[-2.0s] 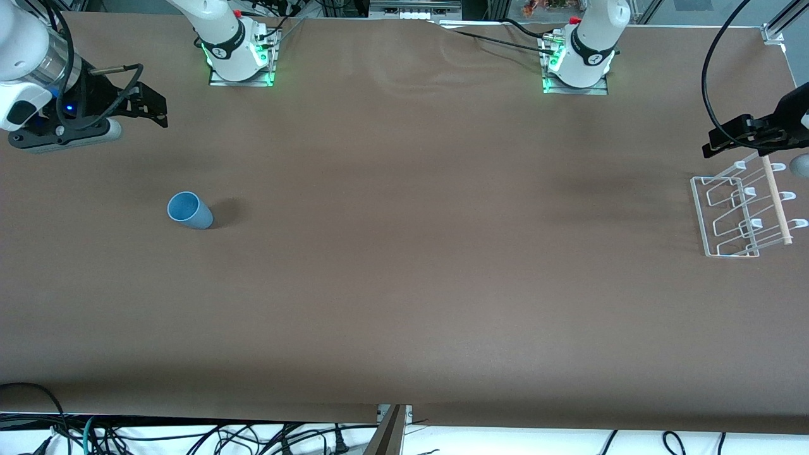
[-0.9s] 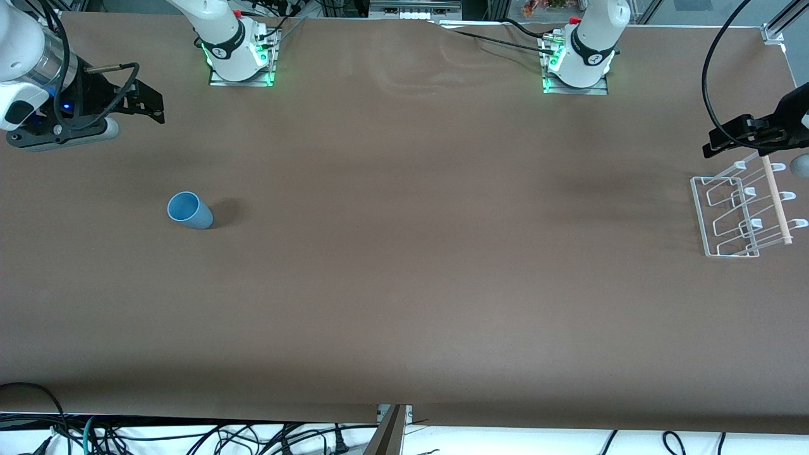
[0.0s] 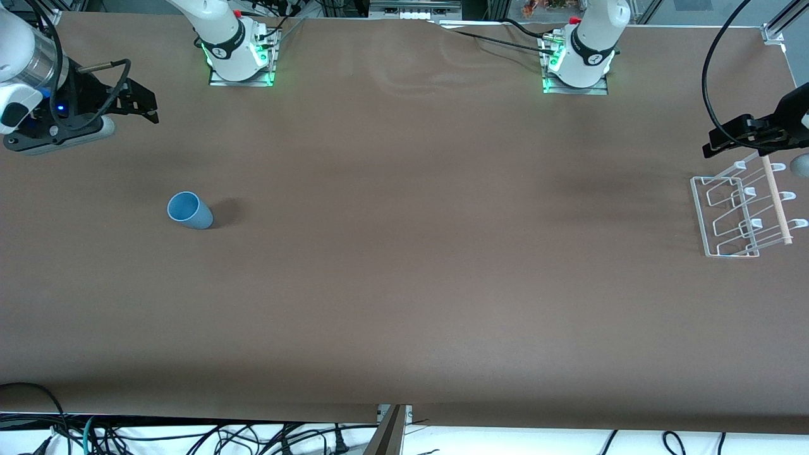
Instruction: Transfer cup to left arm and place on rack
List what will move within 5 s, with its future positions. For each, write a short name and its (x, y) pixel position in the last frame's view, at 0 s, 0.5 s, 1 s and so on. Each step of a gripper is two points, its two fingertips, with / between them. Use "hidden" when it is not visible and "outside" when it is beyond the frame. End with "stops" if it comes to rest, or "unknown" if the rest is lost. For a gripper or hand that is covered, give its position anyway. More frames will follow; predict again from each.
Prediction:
blue plastic cup: (190, 210) (190, 210) (190, 210) (190, 210) (190, 210) (190, 210) (190, 210) (192, 211) (195, 211) (238, 181) (335, 147)
robot's left gripper: (706, 152)/(756, 151) (706, 152)/(756, 151) (706, 152)/(756, 151) (707, 153)/(757, 151) (705, 154)/(755, 152) (702, 156)/(752, 154) (682, 156)/(729, 156) (658, 152)/(697, 169) (644, 160)/(674, 191) (612, 162)/(633, 203) (581, 171)/(594, 214)
robot's right gripper: (105, 132)/(155, 120) (98, 136)/(147, 125) (102, 140)/(150, 128) (140, 175)/(181, 166) (172, 203)/(208, 195) (181, 212)/(214, 204) (188, 211)/(217, 204) (203, 209)/(210, 208) (204, 205)/(206, 204) (251, 184)/(253, 183) (352, 153)/(354, 154)

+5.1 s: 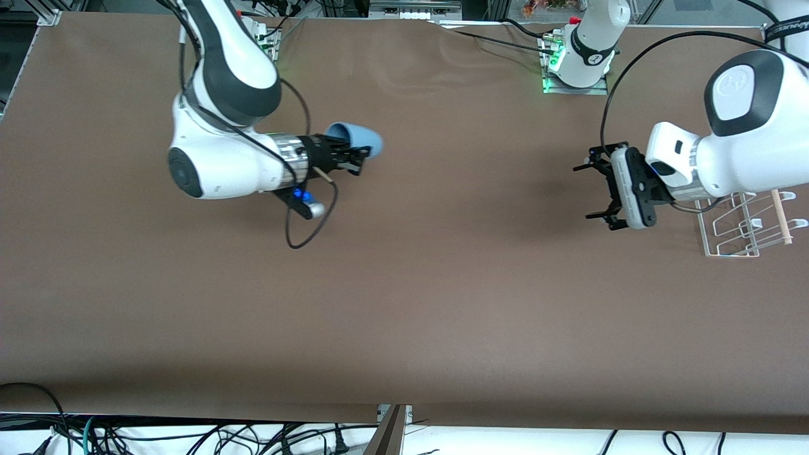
blue plastic cup: (355, 140) (441, 124) (481, 110) (494, 105) (494, 105) (494, 105) (494, 105) (494, 105) (493, 108) (493, 109) (503, 115)
robot's left gripper: (575, 171)/(586, 214) (541, 171)/(545, 215) (523, 154)/(523, 198) (538, 108)/(535, 155) (511, 90)/(506, 135) (515, 87)/(510, 132) (513, 94)/(511, 137) (503, 95)/(502, 138) (500, 100)/(500, 132) stops
robot's right gripper: (369, 150)/(371, 151) (453, 141)/(454, 142) (490, 125)/(491, 127) (498, 123)/(498, 125) (498, 123)/(499, 125) (498, 123)/(499, 125) (498, 123)/(499, 125) (498, 123)/(498, 126) (496, 127)/(496, 129) (496, 127)/(496, 130) (479, 121)/(485, 149)

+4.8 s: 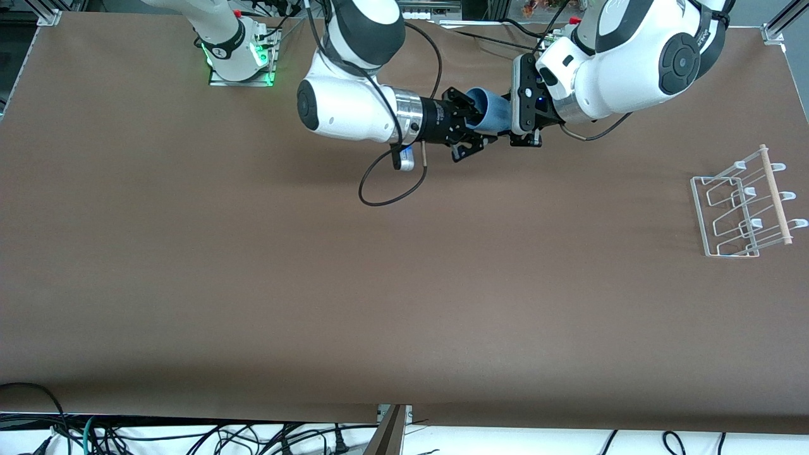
blue plastic cup: (493, 111) (519, 121) (579, 141) (626, 157) hidden hidden hidden (790, 157) (783, 154) (752, 162) (723, 174)
robot's left gripper: (501, 101)/(500, 133) (512, 103)/(512, 135) (592, 125)/(595, 155) (697, 147)/(704, 177) (775, 153)/(783, 184) outside outside (806, 149)/(801, 178) (795, 144)/(789, 172) (791, 145)/(785, 172) (791, 139)/(783, 177)
robot's right gripper: (492, 122)/(495, 138) (445, 122)/(457, 166) (374, 117)/(397, 152) (255, 113)/(291, 126) (154, 140)/(197, 138) (145, 159)/(191, 153) (136, 163)/(184, 156) (119, 165)/(170, 159) (129, 178)/(179, 171) stops

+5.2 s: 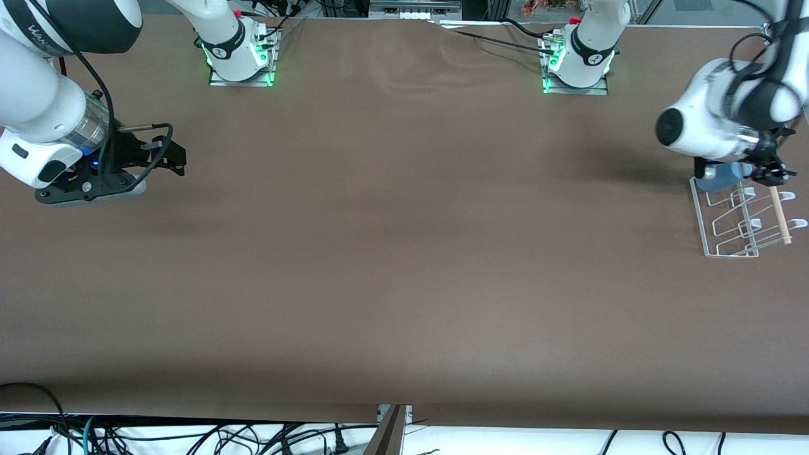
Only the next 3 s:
robot's left gripper: (792, 137)/(794, 175) (804, 137)/outside (779, 143)/outside (727, 145)/(782, 168) (690, 142)/(739, 151) (691, 147)/(740, 156) (669, 142)/(721, 150)

